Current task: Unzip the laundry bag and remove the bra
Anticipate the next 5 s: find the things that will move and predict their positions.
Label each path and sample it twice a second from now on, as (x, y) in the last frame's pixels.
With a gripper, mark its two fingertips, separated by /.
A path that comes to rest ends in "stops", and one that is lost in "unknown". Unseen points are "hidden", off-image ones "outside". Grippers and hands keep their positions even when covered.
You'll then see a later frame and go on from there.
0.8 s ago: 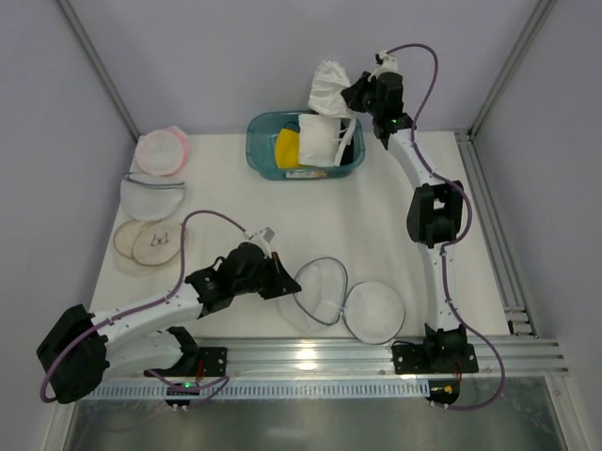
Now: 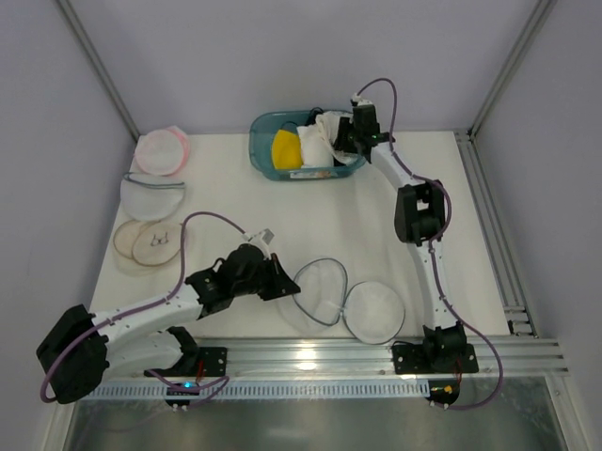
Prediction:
white mesh laundry bag with grey zipper: (342, 303) (338, 303) (336, 303) stops
robot's left gripper: (299, 289)/(299, 289) (297, 287)/(297, 287) (295, 286)/(295, 286) (288, 288)/(289, 288) (281, 270)/(302, 260) (258, 263)/(275, 253) (246, 268)/(263, 258) (240, 270)/(257, 260) (238, 270)/(254, 260) (235, 271)/(251, 261) (230, 274)/(243, 264)
robot's right gripper: (334, 147)/(346, 148) (329, 127)/(352, 129) (360, 150)/(391, 156) (364, 256)/(394, 259) (371, 284)/(400, 290) (381, 300)/(404, 309) (374, 307)/(398, 318) (375, 313)/(393, 320) (377, 308)/(402, 316) (382, 313)/(407, 320) (378, 317)/(399, 324)

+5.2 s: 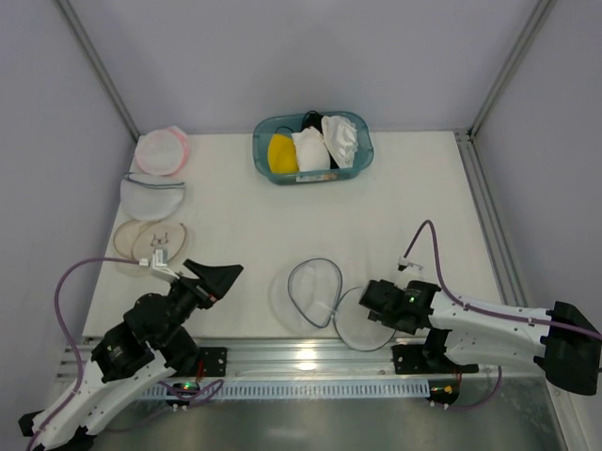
white mesh laundry bag with grey zipper: (332, 305) (322, 299) (315, 295) (302, 274) (322, 249) (332, 235) (322, 222) (311, 250) (311, 257) stops
robot's left gripper: (228, 275)/(241, 265) (225, 277)/(239, 267) (225, 279)/(239, 268) (221, 276)/(234, 265) (218, 275)/(231, 265) (218, 275)/(231, 265) (215, 277)/(229, 266) (207, 277)/(222, 265) (207, 275)/(220, 264) (208, 276)/(222, 264) (233, 271)/(253, 261)
robot's right gripper: (377, 315)/(400, 323) (376, 316)/(390, 321) (375, 312)/(376, 313) (356, 265)/(356, 265) (382, 234)/(382, 234) (389, 228)/(390, 228) (345, 216)/(345, 215) (324, 254)/(325, 254) (314, 267)/(340, 253) (356, 244)/(399, 238) (376, 259)/(411, 250)

